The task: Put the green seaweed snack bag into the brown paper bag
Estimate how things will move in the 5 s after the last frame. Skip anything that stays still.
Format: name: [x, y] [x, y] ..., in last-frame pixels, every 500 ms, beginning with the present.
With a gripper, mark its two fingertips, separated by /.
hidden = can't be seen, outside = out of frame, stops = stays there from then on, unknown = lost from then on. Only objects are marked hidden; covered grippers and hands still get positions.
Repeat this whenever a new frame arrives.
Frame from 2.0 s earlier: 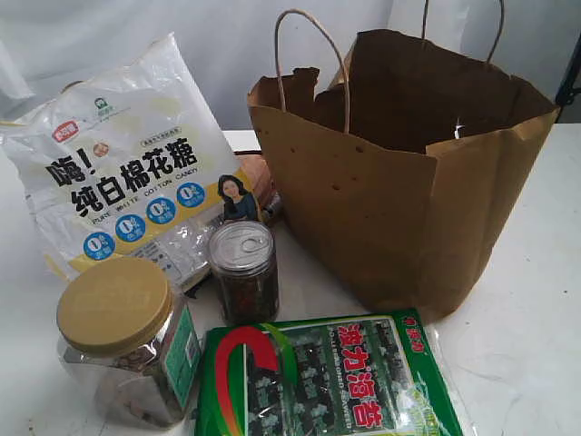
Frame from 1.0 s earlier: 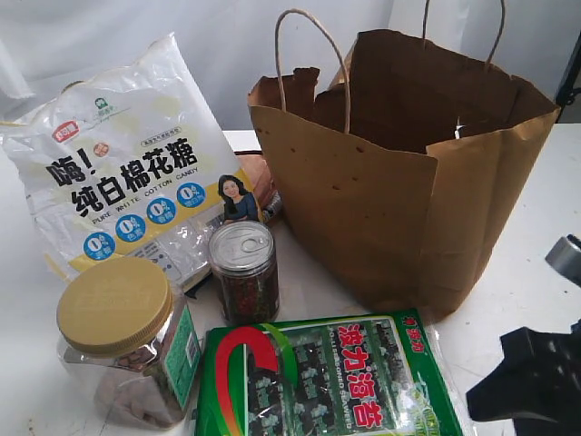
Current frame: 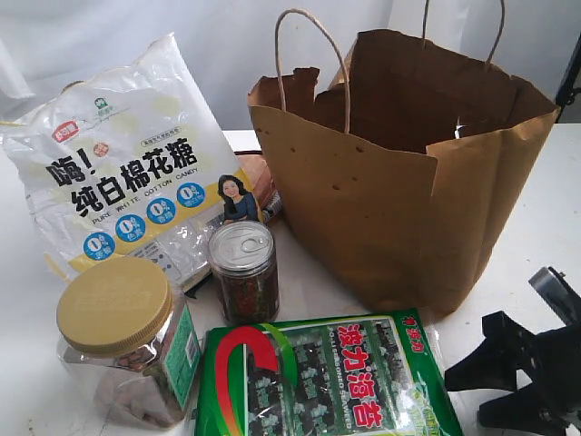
green seaweed snack bag: [329, 392] [324, 390] [312, 391] [302, 391] [303, 410] [351, 394] [436, 383] [485, 229] [513, 76] [498, 72] [484, 69]
clear jar with gold lid: [129, 343] [128, 343] [120, 343] [110, 343] stops
robot's right gripper: [456, 379]/[494, 416] [425, 365]/[452, 405] [412, 355]/[435, 390] [403, 372]/[424, 397] [415, 396]/[415, 397] [451, 368]/[452, 368] [540, 307]/[541, 307] outside outside outside outside

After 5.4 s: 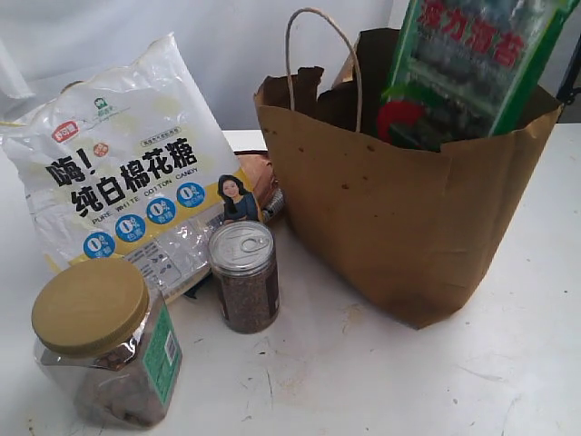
green seaweed snack bag: [472, 65] [409, 151] [370, 202] stops

